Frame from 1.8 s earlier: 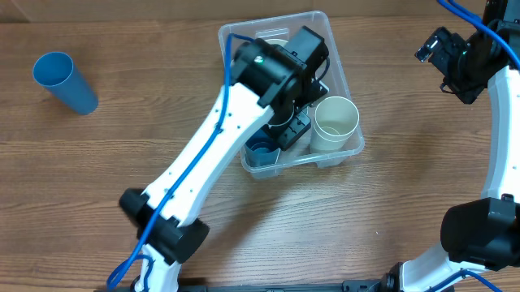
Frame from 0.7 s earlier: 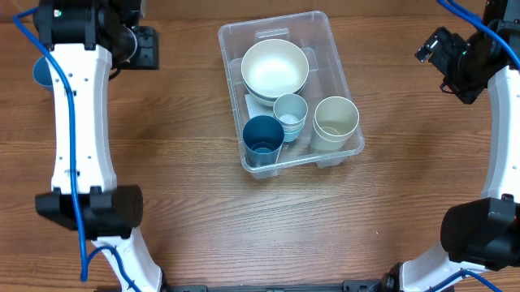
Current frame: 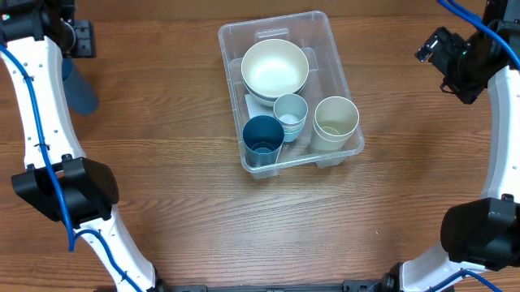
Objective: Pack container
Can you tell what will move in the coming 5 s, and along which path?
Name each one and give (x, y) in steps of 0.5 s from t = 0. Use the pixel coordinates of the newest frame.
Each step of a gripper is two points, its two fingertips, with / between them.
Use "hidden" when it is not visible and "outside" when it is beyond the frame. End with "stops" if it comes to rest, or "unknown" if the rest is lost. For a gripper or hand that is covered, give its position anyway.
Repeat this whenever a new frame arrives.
blue plastic cup: (66, 83) (78, 84) (87, 84) hidden (262, 139) stops
robot's left gripper: (59, 46)/(88, 46) (77, 76)/(80, 76) (129, 68)/(129, 68) (263, 61)/(263, 61) (276, 98)/(276, 98) (280, 114)/(280, 115) (278, 122)/(278, 122) (267, 119)/(285, 135) (231, 91)/(265, 111) (124, 66)/(180, 66) (113, 54)/(170, 51)

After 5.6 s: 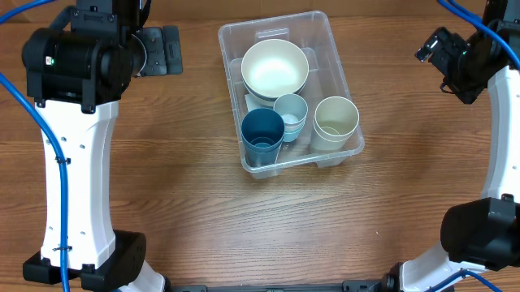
robot's left gripper: (113, 54)/(170, 51) (102, 63)/(161, 58) (71, 207)/(131, 193) (60, 242)/(123, 225) (62, 167)/(124, 153) (100, 139)/(152, 128) (109, 151)/(158, 140) (116, 199)/(162, 189) (123, 226)/(166, 215) (130, 215)/(171, 205) (132, 215)/(172, 205)

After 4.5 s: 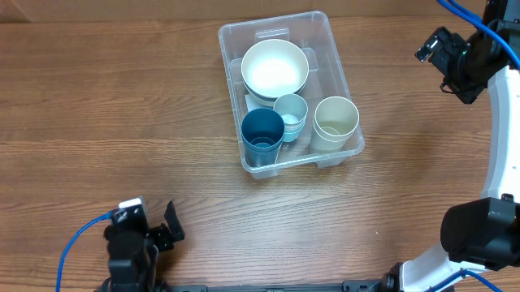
robot's right gripper: (418, 55)/(450, 84) (418, 55)/(450, 84) (418, 55)/(450, 84) (424, 46)/(460, 76) (395, 185)/(436, 205) (391, 230)/(432, 251) (402, 165)/(453, 167) (341, 164)/(379, 136) (329, 184)/(361, 156) (329, 184)/(361, 157) (329, 193)/(362, 164)

